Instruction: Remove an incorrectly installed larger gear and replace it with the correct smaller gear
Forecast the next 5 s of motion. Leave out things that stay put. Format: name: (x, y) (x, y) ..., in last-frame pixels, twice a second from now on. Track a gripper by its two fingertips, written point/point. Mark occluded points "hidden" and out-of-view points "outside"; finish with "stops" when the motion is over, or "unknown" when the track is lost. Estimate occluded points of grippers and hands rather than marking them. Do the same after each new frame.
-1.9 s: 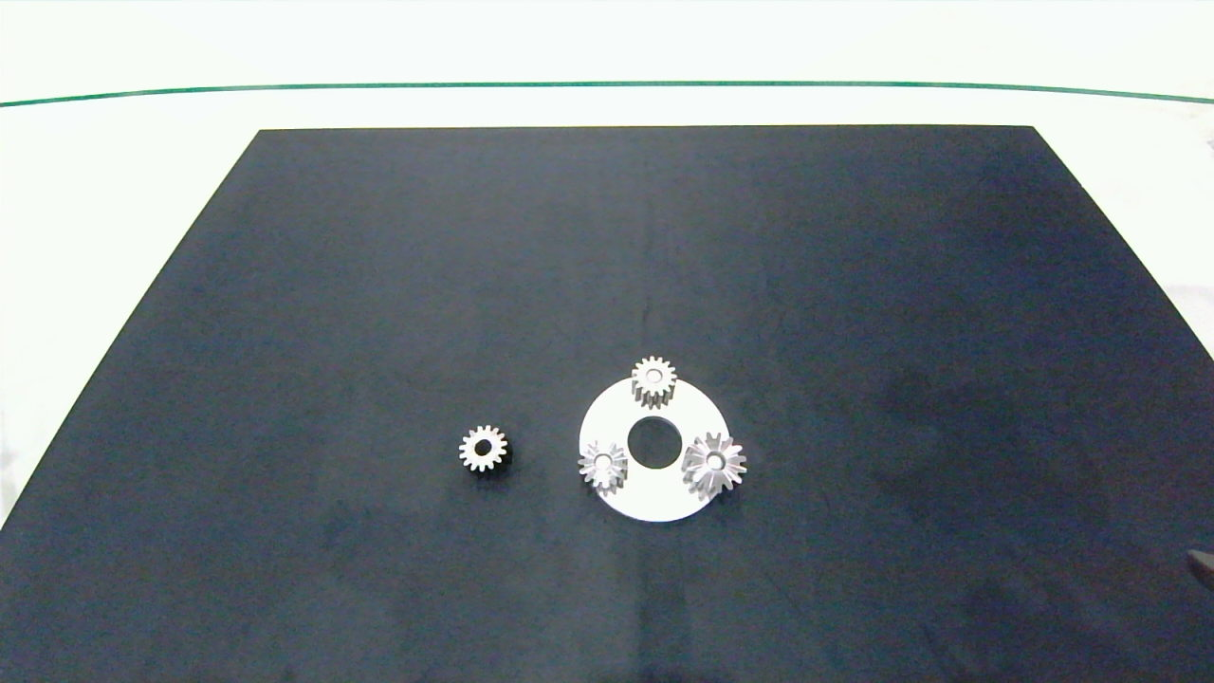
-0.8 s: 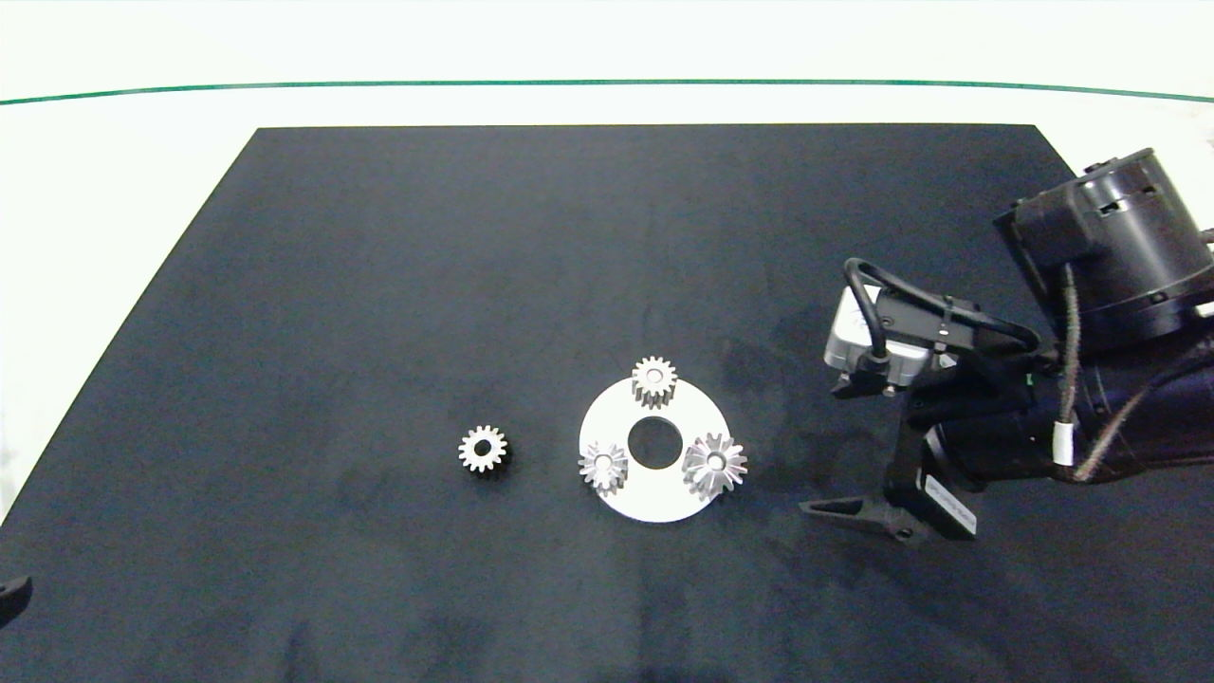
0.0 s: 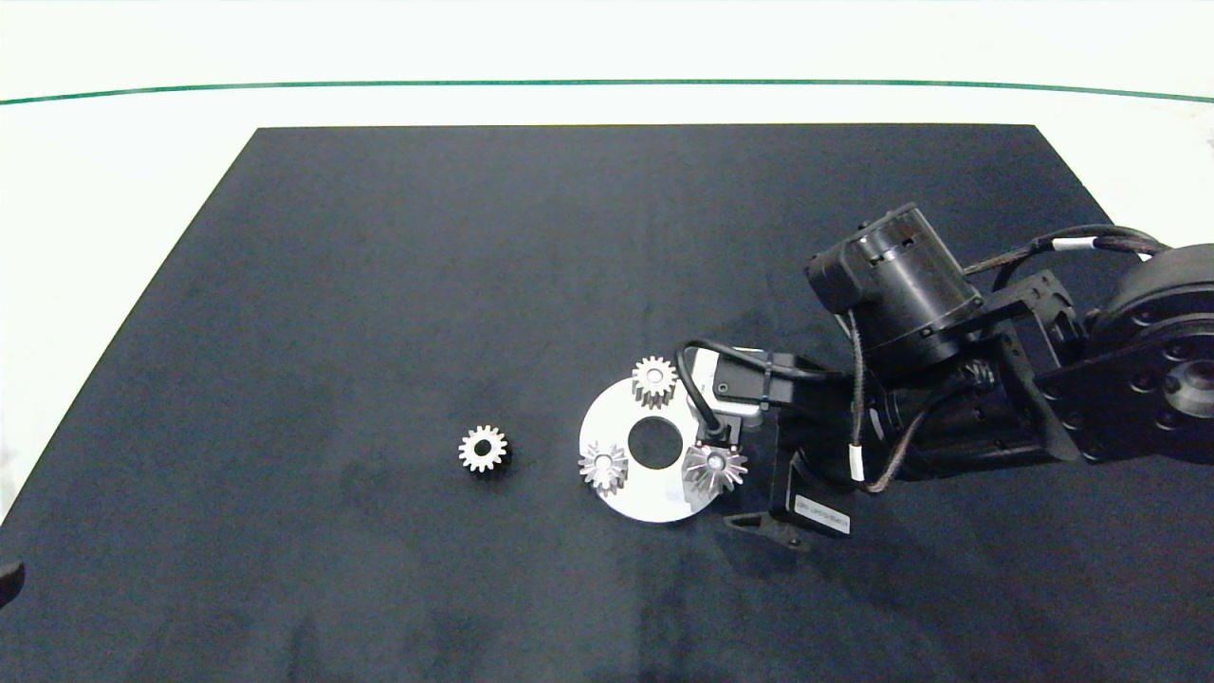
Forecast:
large silver gear: (711, 469) (711, 469) (711, 469) (711, 469) (711, 469) (711, 467) (715, 463) (718, 452) (748, 422) (849, 395) (946, 376)
robot's right gripper: (728, 512)/(746, 398) (699, 517)/(717, 406) (697, 498)/(715, 410) (694, 491)/(710, 421) (694, 484)/(709, 430) (696, 473)/(707, 437) (699, 475)/(707, 448) (705, 456)/(713, 429) (725, 432)/(735, 404) (854, 391)/(867, 368) (939, 372)/(957, 355)

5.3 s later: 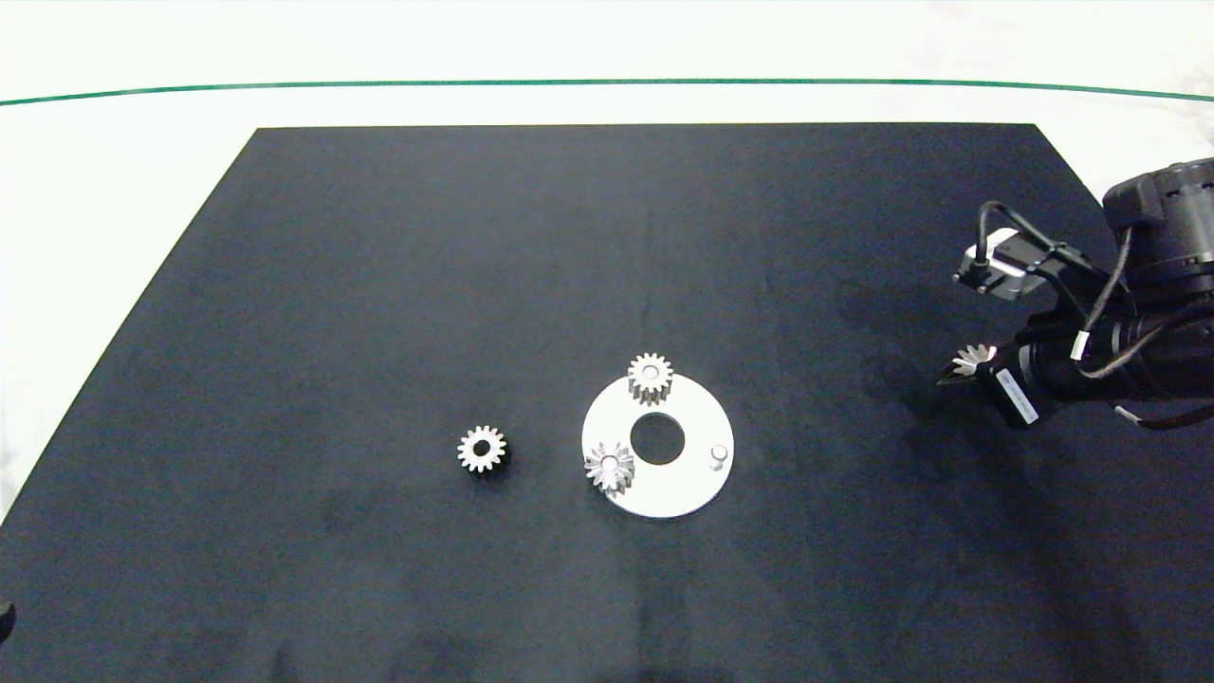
large silver gear: (971, 368) (983, 384) (991, 391) stops
robot's left gripper: outside outside outside outside/(3, 637) outside/(116, 588) (132, 465)/(255, 543) (222, 429)/(333, 500) (325, 419)/(421, 495) (396, 425)/(483, 502) (440, 420)/(523, 493) (453, 420)/(534, 489)
robot's right gripper: (955, 371)/(974, 356) (973, 383)/(994, 371) (952, 404)/(1032, 361) (982, 386)/(1065, 340) (1063, 382)/(1156, 322) (1099, 381)/(1198, 315) (1102, 390)/(1199, 323) (1099, 398)/(1194, 331) stops

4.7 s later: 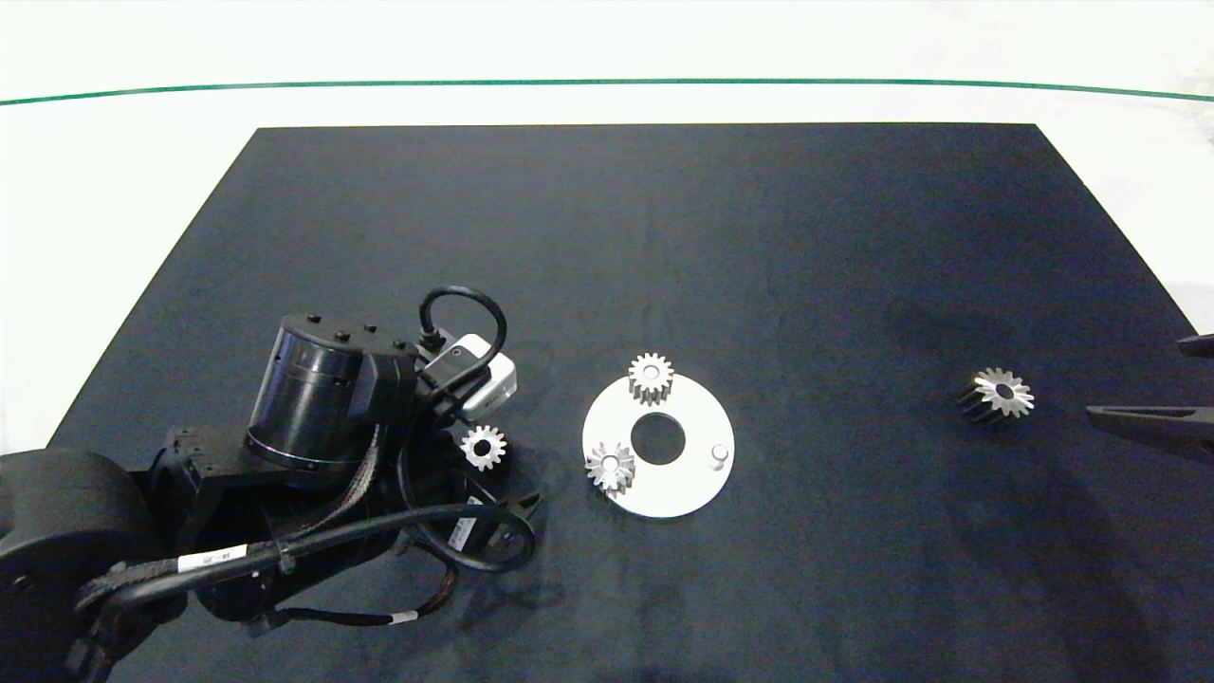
robot's left gripper: (447, 420)/(530, 490) (456, 421)/(536, 488) (458, 422)/(537, 489) (463, 424)/(534, 482) (472, 431)/(529, 477) (478, 434)/(524, 471) (482, 439)/(515, 465) (486, 443)/(507, 459) (484, 442)/(502, 456) (486, 418)/(505, 434) (490, 402)/(510, 419)

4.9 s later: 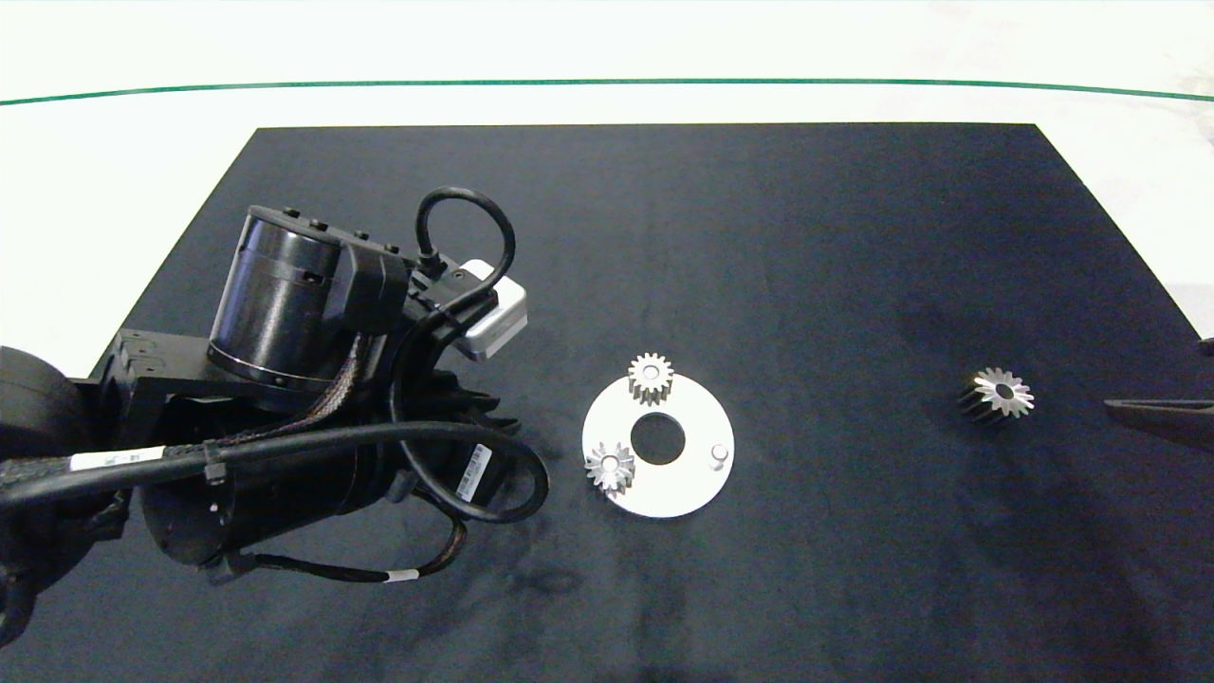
robot's left gripper: (491, 401)/(511, 418) (453, 381)/(544, 453) (435, 418)/(523, 493) (439, 418)/(527, 482) (437, 416)/(524, 472) (443, 420)/(529, 474) (451, 427)/(525, 472) (459, 429)/(519, 466) (466, 434)/(512, 462) (473, 437)/(507, 458) (480, 443)/(500, 455)
robot's right gripper: (1114, 398)/(1210, 338) (1111, 408)/(1206, 349) (1109, 416)/(1203, 357) (1108, 421)/(1201, 364) stops

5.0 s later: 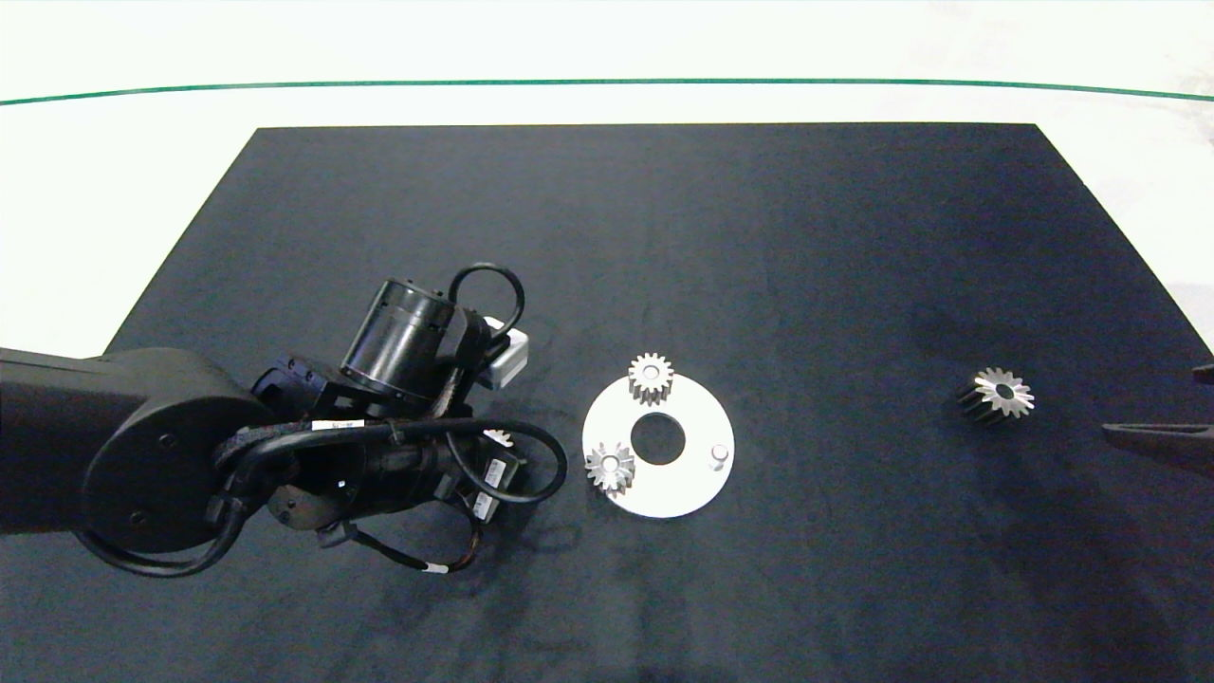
small silver gear: (493, 448) (496, 449) (503, 434) (556, 436) hidden hidden hidden hidden hidden hidden hidden
robot's left gripper: (480, 443)/(500, 455) (484, 447)/(496, 454) (491, 429)/(503, 437) (546, 429)/(559, 439) (614, 444)/(628, 455) (692, 448)/(704, 461) (717, 435)/(729, 447) (719, 439)/(731, 451) (705, 427)/(717, 439) (673, 399)/(755, 480) (670, 395)/(754, 474)
robot's right gripper: (1112, 423)/(1206, 367) (1115, 421)/(1208, 366) (1114, 421)/(1205, 366) (1145, 410)/outside outside outside outside outside outside outside outside

